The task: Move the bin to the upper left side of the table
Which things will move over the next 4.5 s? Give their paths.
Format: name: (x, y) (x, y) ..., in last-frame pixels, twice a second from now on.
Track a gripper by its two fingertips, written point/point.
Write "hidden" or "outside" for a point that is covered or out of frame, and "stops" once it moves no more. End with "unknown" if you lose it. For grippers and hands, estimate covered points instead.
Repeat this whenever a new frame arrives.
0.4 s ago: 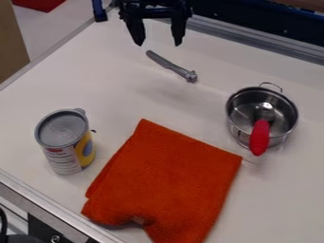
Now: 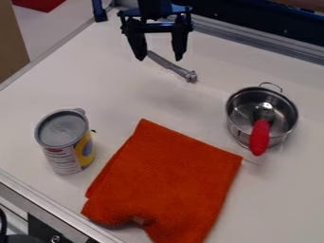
tin can with yellow label: (66, 141) (66, 141) (66, 141) (66, 141) (66, 141) (75, 136) (95, 117) (114, 98) (130, 80) (144, 66)
black robot gripper: (141, 60)/(178, 61) (98, 90)/(134, 95) (56, 119)/(90, 130) (18, 146)/(51, 162) (22, 159)/(57, 174) (37, 157)/(72, 170) (60, 135)/(95, 146) (83, 115)/(117, 123) (104, 99)/(139, 104) (121, 87)/(157, 89)

